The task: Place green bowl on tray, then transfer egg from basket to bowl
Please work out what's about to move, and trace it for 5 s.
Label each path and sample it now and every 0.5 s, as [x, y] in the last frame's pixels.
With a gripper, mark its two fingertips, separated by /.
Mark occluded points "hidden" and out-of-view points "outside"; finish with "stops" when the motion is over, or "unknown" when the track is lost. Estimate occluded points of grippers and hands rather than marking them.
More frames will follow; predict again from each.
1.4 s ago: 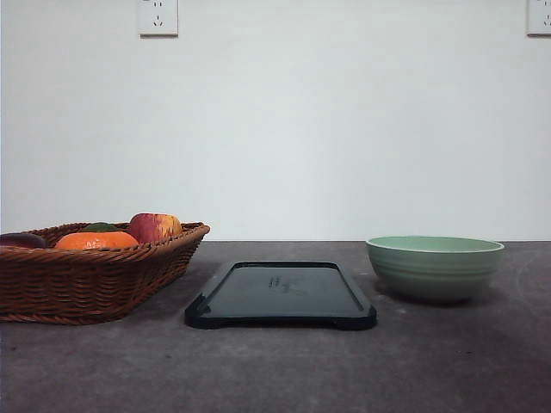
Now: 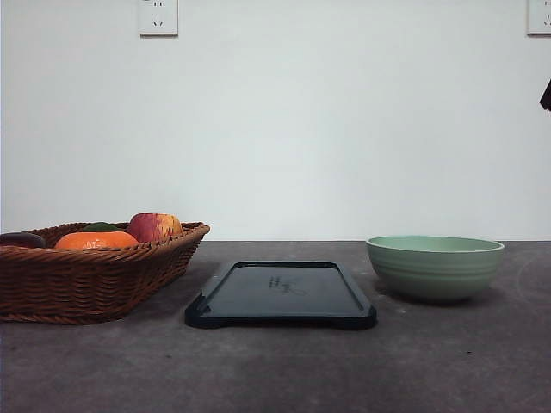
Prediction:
green bowl: [435, 268] [435, 268] [435, 268] [435, 268] [436, 268] [440, 268] [393, 257] [328, 241] [287, 238] [280, 258] [278, 262]
robot's left gripper: outside outside/[15, 69] outside/[14, 69] outside/[14, 69] outside/[14, 69] outside/[14, 69] outside/[13, 70] stops
robot's right gripper: [539, 108]/[539, 108] [520, 109]/[549, 120] [537, 103]/outside [513, 146]/[547, 155] [480, 218]/[509, 226] [486, 262]/[486, 262] [446, 193]/[446, 193] [355, 182]/[355, 182] [328, 245]/[328, 245] [312, 249]/[330, 253] [319, 125]/[336, 129]

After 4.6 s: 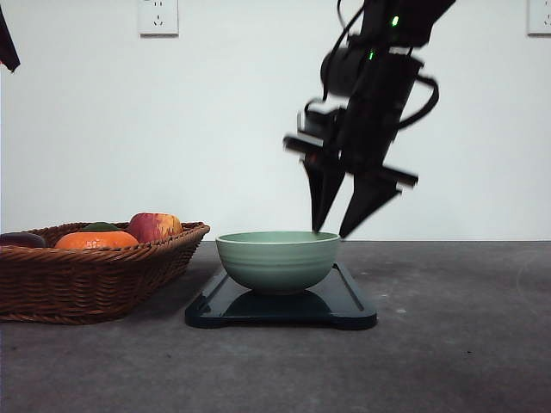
robot's left gripper: outside/[12, 71] outside/[9, 73] outside/[9, 73] outside/[20, 63] [75, 102]/[106, 91] [96, 160]/[126, 154] [96, 202]/[126, 198] [92, 248]/[122, 247] [93, 270]/[123, 269] [97, 270]/[118, 269] [102, 254]/[122, 253]
robot's right gripper: [314, 242]/[332, 246] [321, 129]/[338, 133] [405, 180]/[425, 184] [446, 118]/[467, 125] [445, 117]/[466, 124] [445, 117]/[466, 124] [446, 117]/[466, 124] [446, 117]/[467, 124] [446, 117]/[467, 124] [446, 117]/[467, 124] [448, 122]/[469, 128]

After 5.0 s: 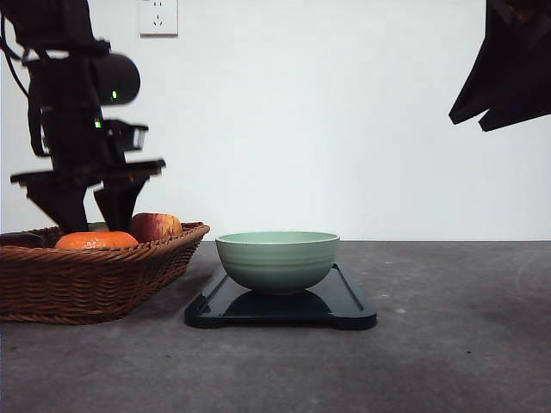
brown egg: hidden [135, 176] [209, 133] [263, 153] [274, 212] [281, 243] hidden hidden hidden hidden hidden
robot's left gripper: [102, 254]/[122, 253] [130, 165]/[149, 161] [229, 123]/[247, 116] [267, 169]/[286, 164] [275, 226]/[294, 222] [283, 257]/[302, 254] [282, 265]/[303, 264] [279, 267]/[307, 266] [246, 174]/[274, 166] [127, 139]/[157, 128] [13, 129]/[46, 115]
robot's right gripper: [448, 122]/[469, 128] [452, 123]/[473, 129] [452, 123]/[473, 129] [452, 124]/[473, 130] [452, 124]/[473, 130] [454, 128]/[476, 134] [456, 130]/[477, 136] [458, 134]/[480, 140] [462, 140]/[484, 146] [464, 143]/[486, 149] [464, 145]/[485, 150]

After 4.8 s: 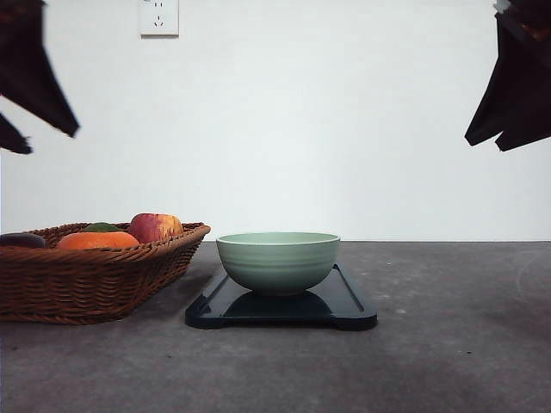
robot's left gripper: [79, 143]/[111, 131] [12, 127]/[15, 126] [6, 124]/[7, 123] outside outside stops
robot's right gripper: [464, 143]/[486, 149] [471, 146]/[472, 146] [464, 135]/[465, 135] [464, 135]/[465, 135] [463, 133]/[465, 134] [462, 131]/[464, 132] [501, 127]/[502, 127] outside outside outside outside

